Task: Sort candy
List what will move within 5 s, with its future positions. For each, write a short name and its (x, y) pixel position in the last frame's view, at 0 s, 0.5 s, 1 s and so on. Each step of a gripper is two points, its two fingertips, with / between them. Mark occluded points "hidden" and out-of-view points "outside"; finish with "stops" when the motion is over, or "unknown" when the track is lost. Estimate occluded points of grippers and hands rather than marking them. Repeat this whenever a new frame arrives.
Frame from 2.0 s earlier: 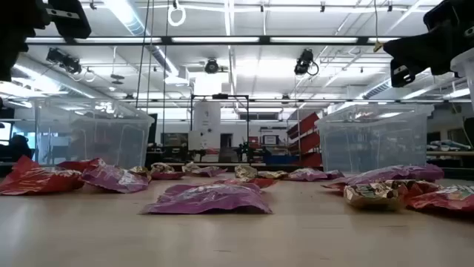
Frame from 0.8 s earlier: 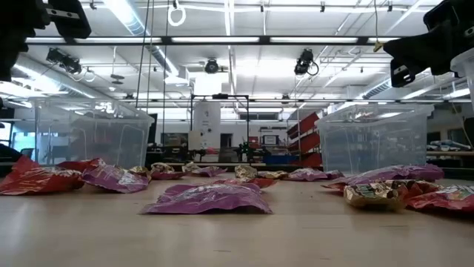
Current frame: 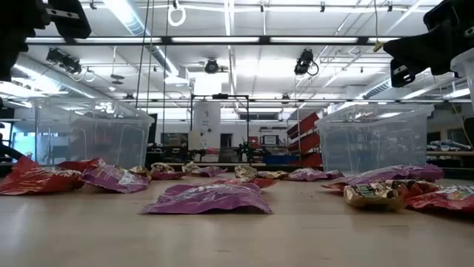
robot's left gripper: outside outside outside outside outside outside outside (136, 10)/(136, 9) (143, 29)/(143, 28) (142, 22)/(142, 22) (155, 37)/(155, 37)
robot's right gripper: (385, 48)/(384, 48) (385, 48)/(384, 48) (384, 49)/(384, 49) outside outside outside outside outside outside (248, 2)/(248, 2) (221, 34)/(221, 34)

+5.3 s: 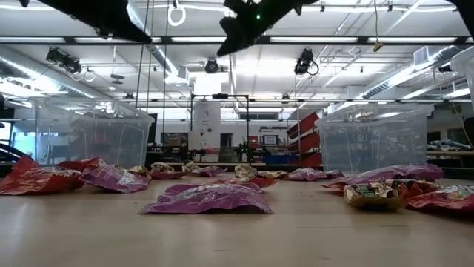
robot's left gripper: (152, 45)/(152, 45) (153, 59)/(153, 59) (153, 62)/(153, 61) (164, 60)/(164, 59) (167, 52)/(167, 52) (162, 64)/(163, 64) (150, 74)/(150, 74) (139, 78)/(139, 78) (147, 68)/(148, 67) stops
robot's right gripper: (218, 56)/(218, 56) (210, 93)/(210, 93) (214, 103)/(214, 103) (214, 104)/(214, 104) (210, 102)/(210, 102) (209, 102)/(209, 102) (220, 110)/(220, 110) (211, 122)/(211, 122) (210, 131)/(210, 131) (199, 119)/(200, 118) (195, 115)/(197, 114)

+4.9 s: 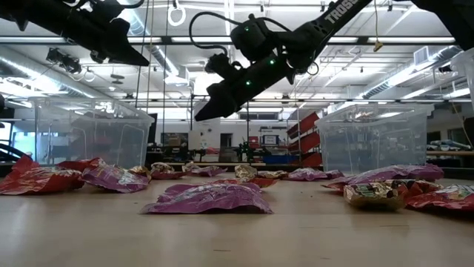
robot's right gripper: (197, 116)/(198, 116) (193, 110)/(195, 109) (196, 116)/(198, 115) (197, 137)/(200, 134) (205, 159)/(209, 154) (214, 171)/(217, 165) (223, 175)/(223, 175) (218, 152)/(218, 152) (215, 144)/(216, 143) (208, 150)/(213, 146) (208, 162)/(214, 156)

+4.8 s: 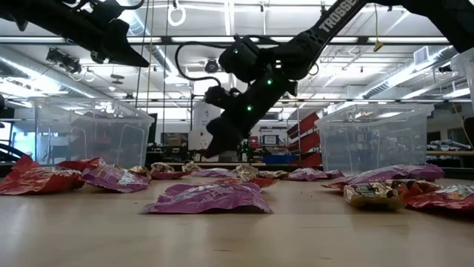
purple candy packet: (210, 172) (210, 173) (208, 171) (208, 171) (210, 166) (215, 139) (219, 113) (260, 82) (314, 81) (347, 92) (355, 111)
gold wrapped candy: (247, 172) (247, 172) (264, 173) stops
magenta Skittles packet: (244, 174) (239, 174) (242, 175) (243, 175) (246, 175) (251, 175) (256, 175) stops
robot's right gripper: (207, 156)/(213, 151) (212, 172)/(218, 167) (214, 179)/(219, 175) (216, 178)/(216, 178) (214, 165)/(214, 165) (213, 144)/(213, 144) (223, 105)/(223, 105) (261, 73)/(261, 73) (316, 73)/(316, 73) (344, 84)/(344, 84) (350, 107)/(350, 107)

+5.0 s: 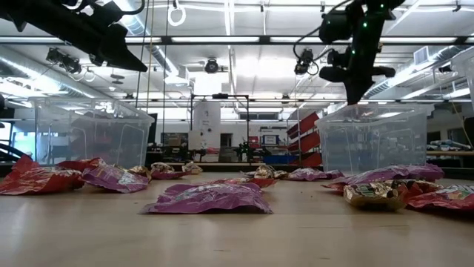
purple candy packet: (355, 111) (361, 131) (362, 149) (357, 171) stops
robot's right gripper: (350, 107)/(350, 107) (356, 128)/(356, 128) (358, 135)/(358, 135) (356, 134)/(360, 135) (335, 112)/(340, 113) (296, 74)/(299, 76) (263, 70)/(266, 73) (249, 119)/(252, 120) (248, 150)/(251, 146) (249, 164)/(253, 160) (252, 177)/(256, 171)

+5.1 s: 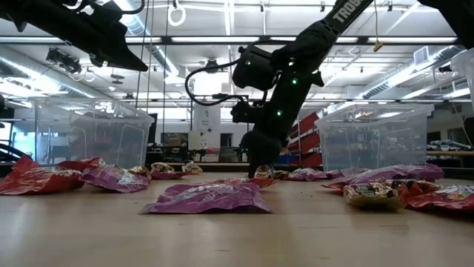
magenta Skittles packet: (259, 175) (258, 174) (261, 149) (268, 107) (276, 66) (311, 67) (332, 86) (353, 105) (367, 115) (366, 122) (361, 155)
robot's right gripper: (253, 177)/(257, 172) (257, 176)/(257, 176) (250, 151)/(250, 151) (249, 89)/(249, 89) (272, 51)/(272, 51) (305, 55)/(305, 55) (330, 74)/(330, 74) (349, 93)/(349, 93) (356, 107)/(356, 107) stops

